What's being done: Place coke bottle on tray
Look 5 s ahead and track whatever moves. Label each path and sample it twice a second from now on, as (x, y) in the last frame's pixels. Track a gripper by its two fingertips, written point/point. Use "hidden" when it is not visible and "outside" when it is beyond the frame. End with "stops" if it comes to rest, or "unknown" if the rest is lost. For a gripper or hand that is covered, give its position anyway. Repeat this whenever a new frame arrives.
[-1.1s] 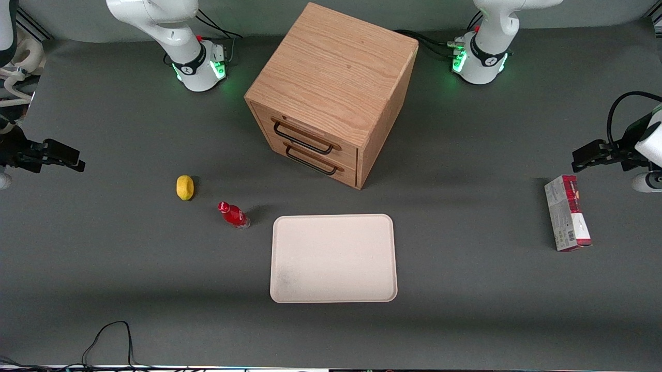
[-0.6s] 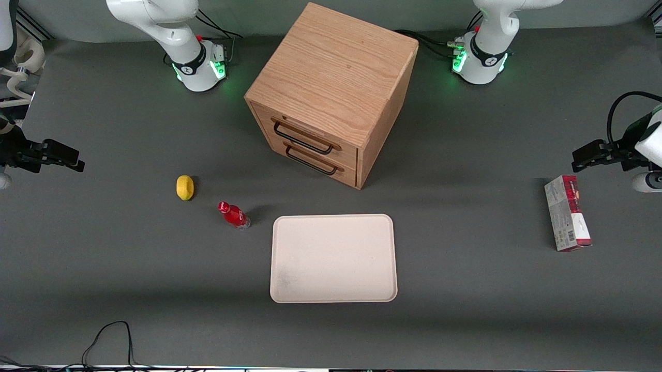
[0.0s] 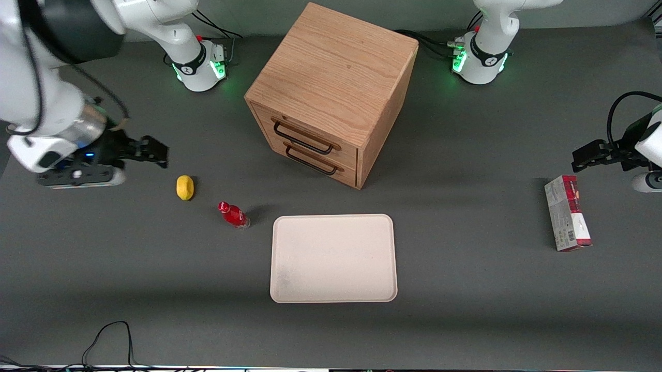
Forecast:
red coke bottle: (234, 215) (234, 215) (234, 215) (234, 215) (234, 215) (230, 212) (218, 203) (205, 194) (204, 192) (238, 213) (269, 229)
gripper: (125, 167)/(165, 165) (156, 180)/(195, 177) (201, 208)/(234, 206) (210, 207)/(240, 205) (208, 208)/(238, 206) (214, 209)/(235, 208) (220, 209)/(230, 209) (204, 205)/(216, 204) (173, 174)/(186, 172) (218, 203)/(231, 200) (253, 215)/(266, 212)

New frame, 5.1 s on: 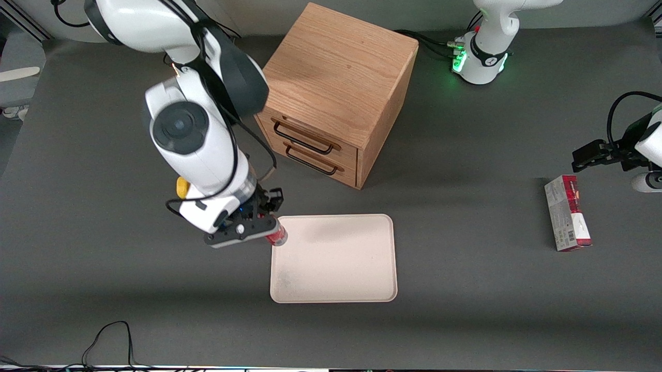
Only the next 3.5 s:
red coke bottle: (272, 230) (277, 245) (282, 259) (286, 269) stops
gripper: (255, 219)/(268, 216) (274, 254)/(285, 251) (275, 260)/(286, 258) (273, 262)/(289, 258) (254, 252)/(288, 244) (195, 204)/(237, 196) (92, 195)/(133, 192) (55, 173)/(95, 172)

